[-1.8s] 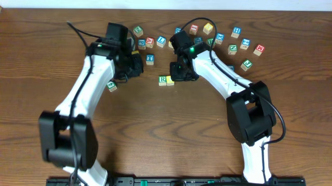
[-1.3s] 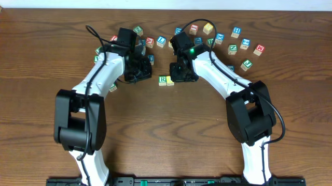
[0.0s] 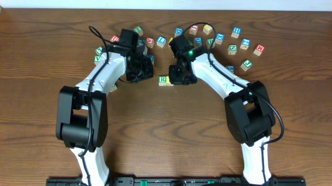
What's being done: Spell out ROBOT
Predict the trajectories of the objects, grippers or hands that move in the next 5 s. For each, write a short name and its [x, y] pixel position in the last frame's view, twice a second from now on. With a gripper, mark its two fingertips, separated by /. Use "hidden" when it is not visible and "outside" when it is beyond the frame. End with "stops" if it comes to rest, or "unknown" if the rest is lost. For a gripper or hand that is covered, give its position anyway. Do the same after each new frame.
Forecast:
robot's left gripper: [151, 75]/[152, 75] [151, 75]/[152, 75] [150, 75]/[150, 75] [131, 55]/[132, 55] [100, 61]/[103, 61] [76, 64]/[85, 62] [65, 60]/[74, 57] [63, 64]/[82, 57] [62, 65]/[83, 58] [62, 66]/[83, 58] [65, 65]/[85, 58]
robot's right gripper: [175, 81]/[177, 81] [175, 81]/[176, 81] [178, 78]/[179, 78] [174, 67]/[176, 67] [172, 70]/[181, 69] [170, 44]/[182, 42] [170, 30]/[183, 29] [172, 26]/[186, 26] [185, 26]/[198, 29] [194, 29]/[209, 31] [209, 37]/[221, 36]

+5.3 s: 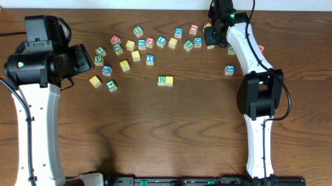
green B block: [211, 43] [211, 43] hidden hidden hidden [199, 61] [189, 74] [184, 79] [181, 81] stops
robot's right gripper: [207, 39]/[218, 38] [205, 42]/[215, 40] [205, 42]/[213, 41] [207, 44]/[212, 43] [207, 41]/[213, 40] [192, 65]/[198, 65] [184, 77]/[190, 76] [179, 80]/[186, 79] [179, 82]/[184, 82] [178, 82]/[185, 81] [193, 81]/[200, 80]

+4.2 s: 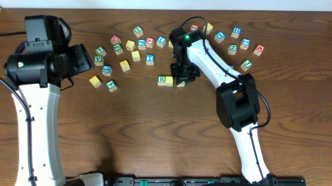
robot's right gripper: [178, 83]/[184, 83] [182, 79]/[189, 78] [192, 86]/[198, 85] [184, 87]/[190, 86] [183, 87]/[187, 87] [183, 71]/[188, 71] [178, 65]/[181, 64] [177, 68]/[177, 68] [175, 71]/[175, 71] [174, 72]/[174, 72] [173, 74]/[173, 74]

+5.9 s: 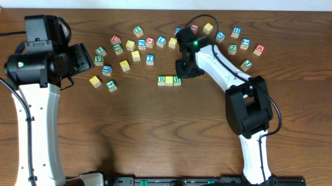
robot's right gripper: [185, 75]/[185, 75] [183, 79]/[183, 79] [183, 80]/[183, 80] [181, 81]/[181, 81] [183, 75]/[183, 75] [176, 50]/[187, 49] [154, 36]/[167, 35] [144, 37]/[157, 36] [143, 45]/[155, 44] [143, 48]/[155, 47] [142, 49]/[154, 48]

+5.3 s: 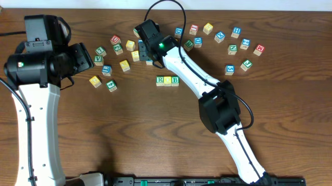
robot's right gripper: [142, 51]/[154, 50] [142, 50]/[154, 50] [136, 49]/[147, 47] [126, 57]/[137, 53] [138, 52]/[149, 48] [161, 37]/[173, 35] [167, 30]/[180, 32] [169, 36]/[180, 38] [172, 36]/[183, 39] [170, 36]/[180, 38] [172, 39]/[179, 41]

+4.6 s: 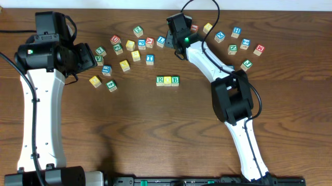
robot's right gripper: [170, 37]/[180, 39] [172, 40]/[179, 41] [173, 45]/[179, 45] [178, 51]/[183, 51] [185, 70]/[190, 69] [187, 76]/[192, 75] [185, 73]/[190, 73] [185, 75]/[191, 74] [186, 76]/[191, 75] [185, 68]/[189, 68] [187, 74]/[192, 74]

